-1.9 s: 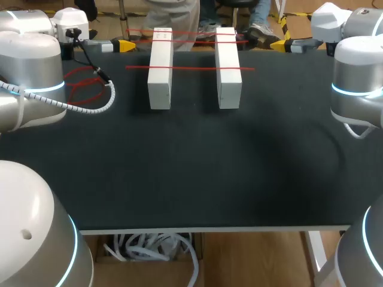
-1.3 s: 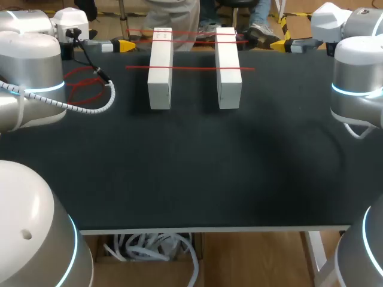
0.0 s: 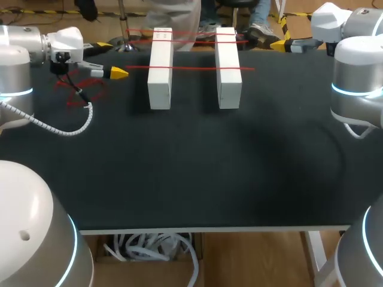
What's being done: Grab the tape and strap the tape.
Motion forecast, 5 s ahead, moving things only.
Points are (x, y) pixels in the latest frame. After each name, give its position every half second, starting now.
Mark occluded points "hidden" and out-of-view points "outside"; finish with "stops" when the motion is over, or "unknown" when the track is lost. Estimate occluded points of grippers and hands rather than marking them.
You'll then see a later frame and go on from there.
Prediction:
robot's left gripper: (118, 59) (122, 60) (123, 61) (124, 65) (128, 65) (130, 64) (127, 65) (126, 66) (125, 67) (125, 67) (127, 65)

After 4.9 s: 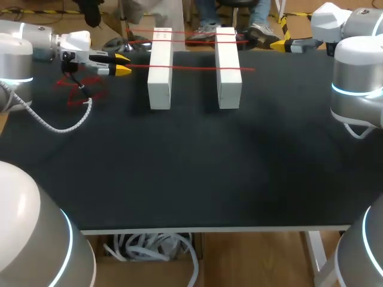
red zip tie: (190, 68) (190, 66) (189, 64) (186, 58) (185, 45) (189, 25) (191, 10) (195, 6) (198, 2) stops
robot's left gripper: (126, 65) (127, 65) (127, 65) (123, 52) (122, 37) (125, 21) (126, 9) (128, 4) stops

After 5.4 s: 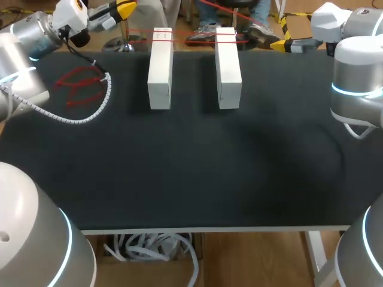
robot's right gripper: (290, 31) (291, 30) (296, 28) (290, 29) (287, 28) (279, 22) (282, 21) (275, 22) (267, 21) (262, 14) (265, 15)

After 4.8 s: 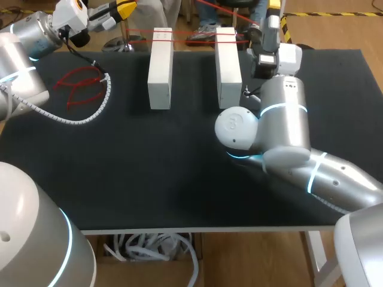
red zip tie: (198, 1) (198, 1) (198, 1) (198, 1) (199, 0) (202, 0) (202, 1) (203, 1) (203, 4) (201, 12) (199, 12)
robot's left gripper: (131, 3) (131, 3) (131, 3) (131, 3) (131, 3) (131, 3) (131, 3) (131, 3) (129, 5) (126, 0) outside
robot's right gripper: (263, 17) (263, 15) (255, 9) (253, 6) (253, 9) (252, 11) (252, 11) (251, 12) (251, 12) (251, 14) (251, 16)

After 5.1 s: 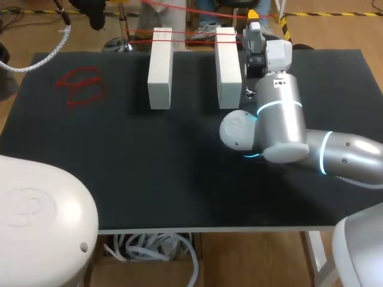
red zip tie: (198, 11) (201, 20) (200, 25) (200, 32) (201, 40) (202, 42) (204, 44) (206, 45) (207, 44) (210, 46) (214, 45)
robot's left gripper: outside outside outside (140, 5) (143, 7) (148, 13) (152, 12) (153, 13) (154, 11) (160, 11) (168, 3)
robot's right gripper: (252, 16) (253, 17) (251, 18) (250, 18) (250, 19) (251, 19) (252, 19) (252, 19) (255, 18) (258, 18) (261, 18)

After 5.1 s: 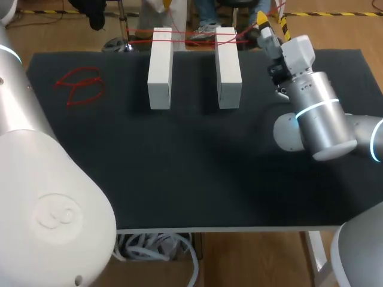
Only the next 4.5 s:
red zip tie: (215, 45) (215, 44) (213, 40) (213, 35) (216, 28) (220, 29) (220, 38) (220, 39) (218, 36) (215, 36)
robot's right gripper: (262, 17) (260, 17) (261, 4) outside outside (268, 2) (263, 5) (268, 9) (266, 8) (256, 1)

